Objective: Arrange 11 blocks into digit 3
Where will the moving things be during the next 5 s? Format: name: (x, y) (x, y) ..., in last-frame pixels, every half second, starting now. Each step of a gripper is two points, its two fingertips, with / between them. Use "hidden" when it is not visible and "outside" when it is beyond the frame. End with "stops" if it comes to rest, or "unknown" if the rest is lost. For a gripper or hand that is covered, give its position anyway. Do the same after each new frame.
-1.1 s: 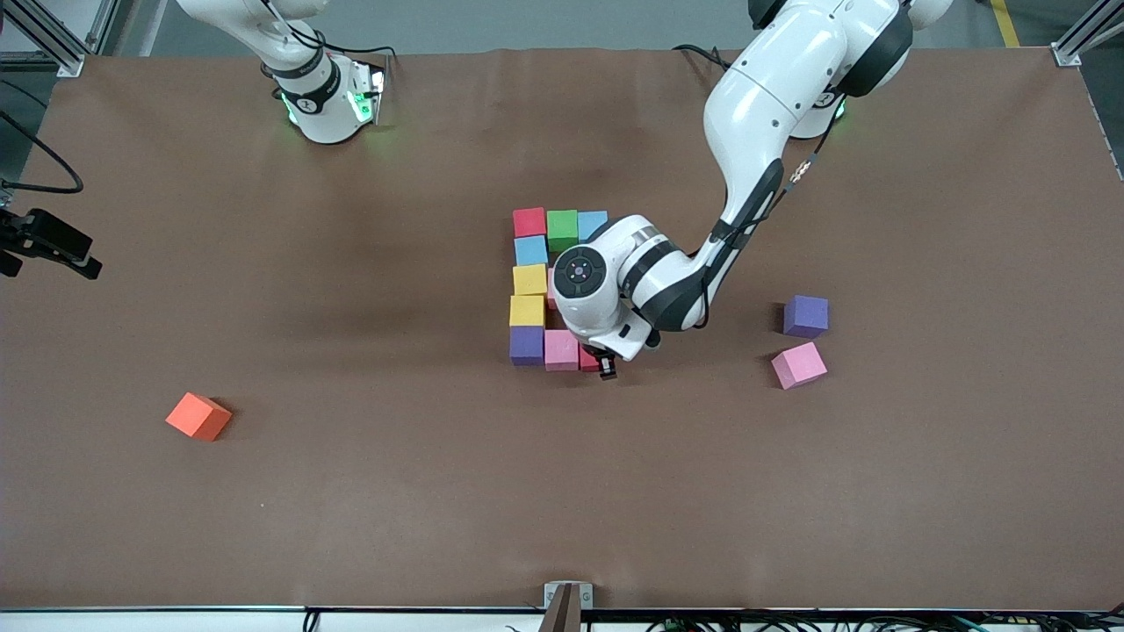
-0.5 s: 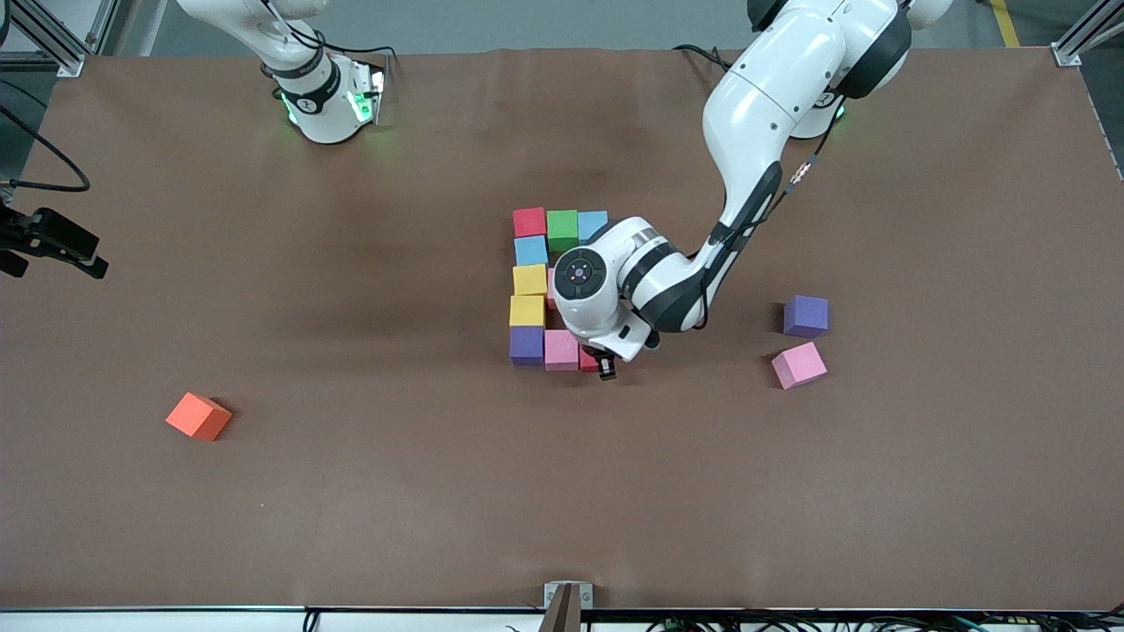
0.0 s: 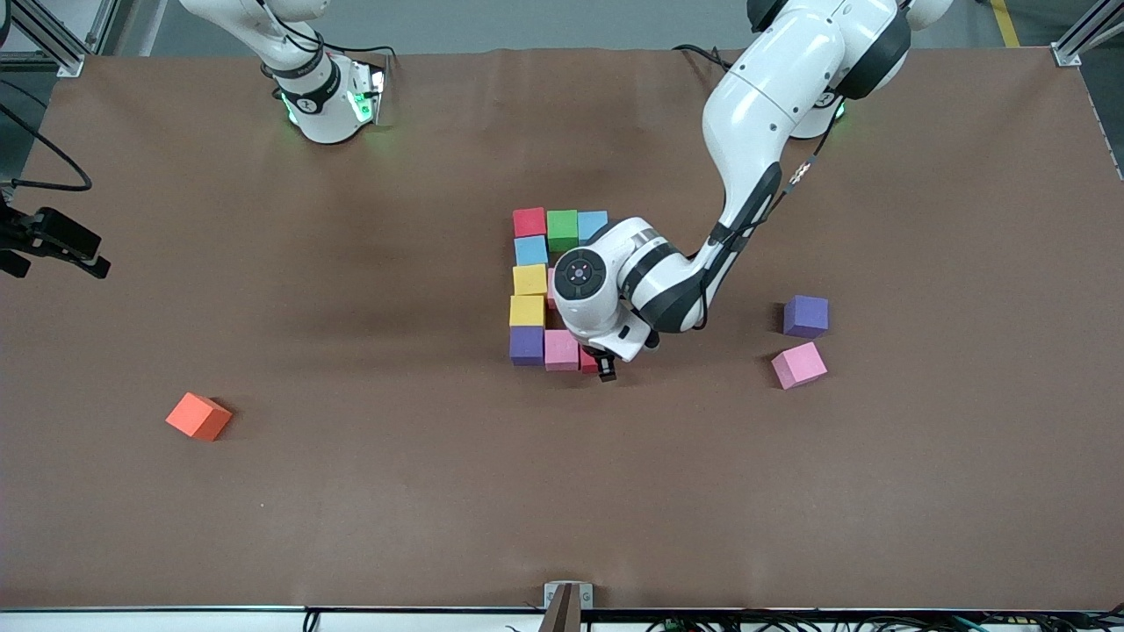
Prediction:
robot's left gripper: (608, 370)/(601, 337) (601, 373)/(592, 329) (610, 378)/(605, 331) (679, 391)/(694, 337) (744, 377)/(779, 326) (842, 326)/(899, 287) (916, 257)/(993, 238) (976, 222)/(1053, 214) (936, 190)/(1013, 188) (931, 194)/(1006, 192) (926, 192)/(1000, 194)

